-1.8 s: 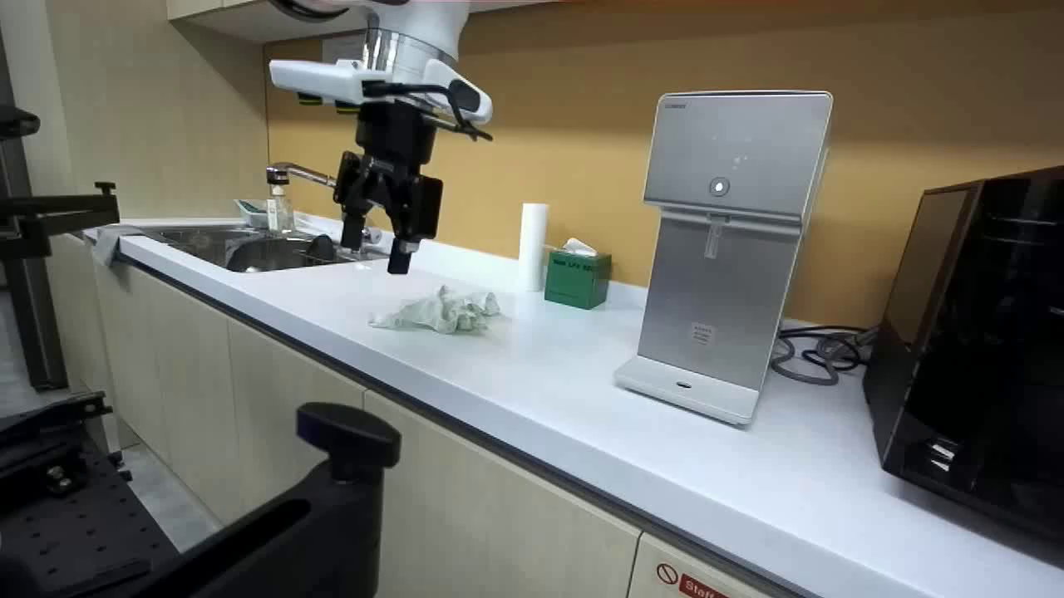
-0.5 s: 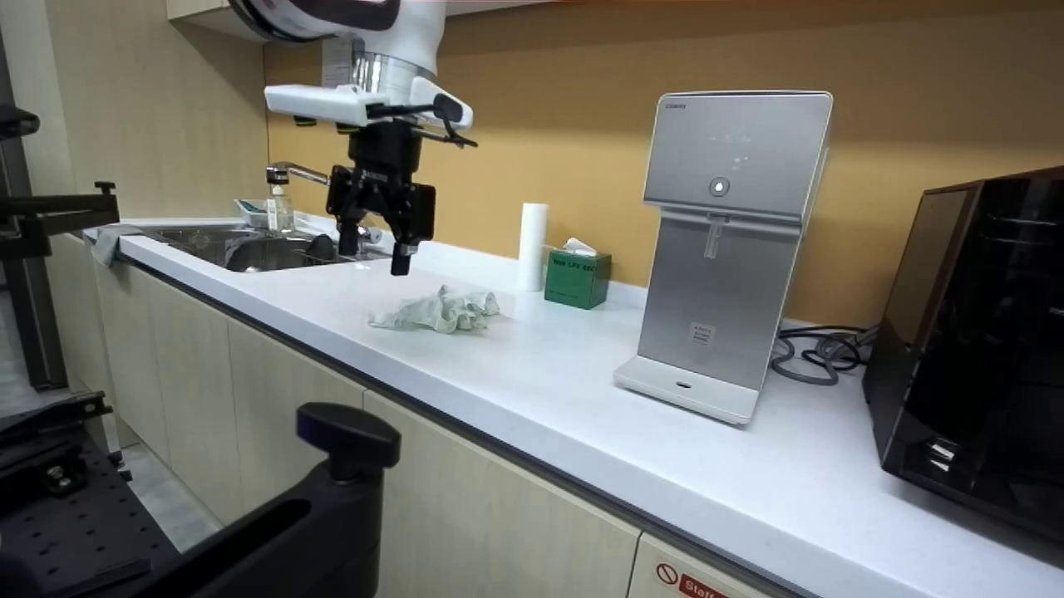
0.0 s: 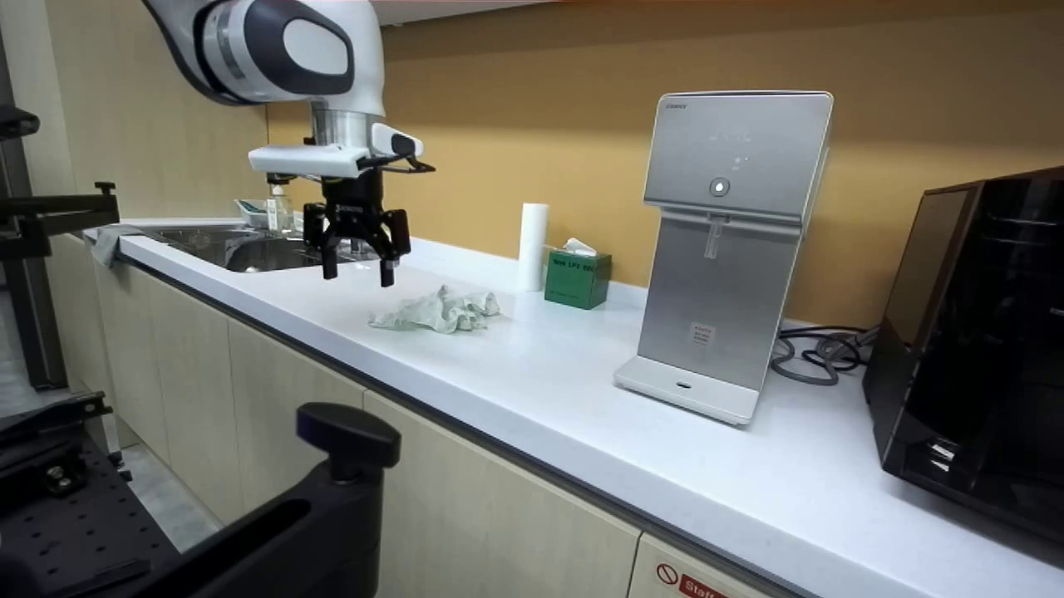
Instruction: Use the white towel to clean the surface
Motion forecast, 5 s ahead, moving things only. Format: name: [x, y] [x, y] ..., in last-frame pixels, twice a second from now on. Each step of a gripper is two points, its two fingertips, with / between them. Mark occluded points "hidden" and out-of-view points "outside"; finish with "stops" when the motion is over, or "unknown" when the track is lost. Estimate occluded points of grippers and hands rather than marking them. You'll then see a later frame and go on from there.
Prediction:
gripper: [386, 284]/[333, 277] [383, 292]/[332, 290] [392, 286]/[345, 284] [444, 243]/[406, 251] [410, 268]/[382, 288] [382, 316]/[361, 321] [405, 295]/[392, 289] [404, 296]/[390, 290] [427, 280]/[411, 270] [453, 292]/[433, 283] [469, 308]/[454, 298]

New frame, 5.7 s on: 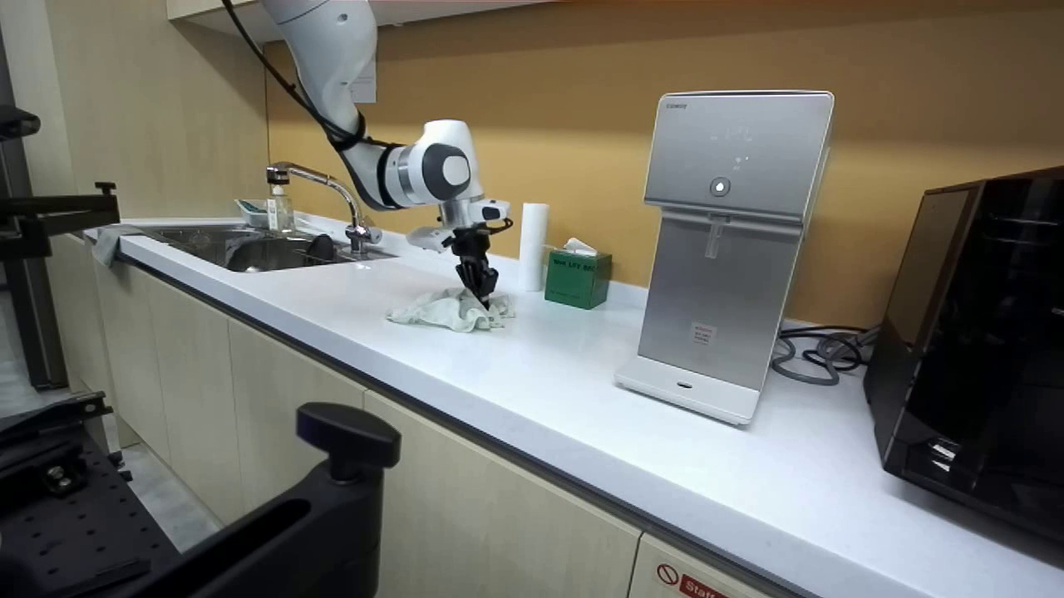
white towel: [452, 311] [501, 326] [478, 330] [423, 323] [400, 321] [398, 315] [406, 308] [432, 303] [476, 309] [508, 323] [460, 324]
gripper: [483, 311]/[483, 311] [542, 320]/[541, 320] [496, 337]/[496, 336] [420, 328]/[420, 327] [406, 327]/[405, 326] [412, 321]/[412, 321] [422, 312]/[421, 311] [444, 306]/[444, 306] [522, 316]/[521, 316] [541, 325]/[540, 325] [453, 341]/[453, 341]

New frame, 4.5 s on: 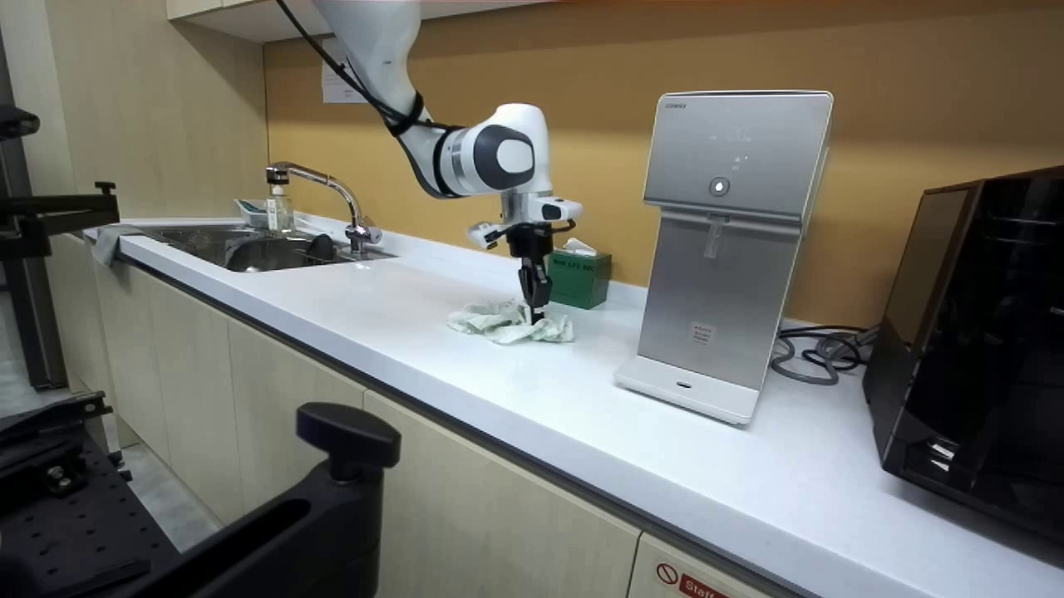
white towel: [510, 324] [456, 324] [391, 322] [408, 319] [471, 321] [476, 319] [478, 317] [458, 314] [467, 315] [527, 334] [544, 343]
gripper: [537, 326]/[537, 326] [447, 341]/[446, 341] [372, 338]/[371, 338] [408, 334]/[407, 334] [504, 334]/[503, 333] [531, 331]/[531, 330] [498, 321]/[498, 320] [466, 315]/[465, 315] [483, 318]/[483, 317] [574, 348]/[574, 347] [595, 365]/[595, 364]

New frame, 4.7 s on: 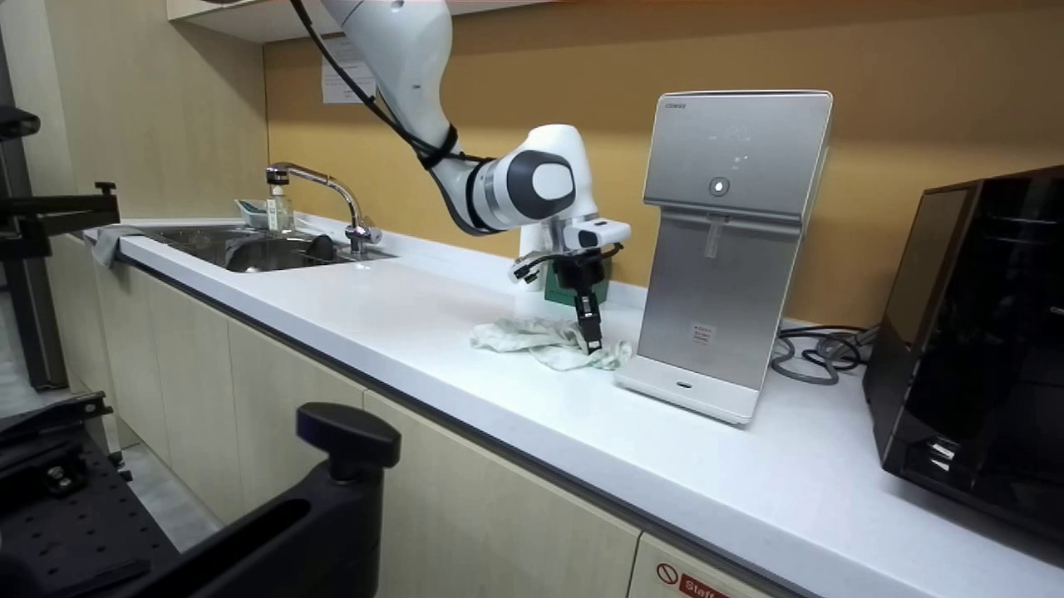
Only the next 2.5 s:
white towel: [552, 344] [539, 342] [483, 329] [423, 315] [413, 310] [407, 306]
gripper: [598, 360]/[597, 359] [570, 359]/[570, 359] [460, 337]/[460, 337] [408, 332]/[404, 329] [413, 306]/[402, 296] [442, 269]/[427, 256]

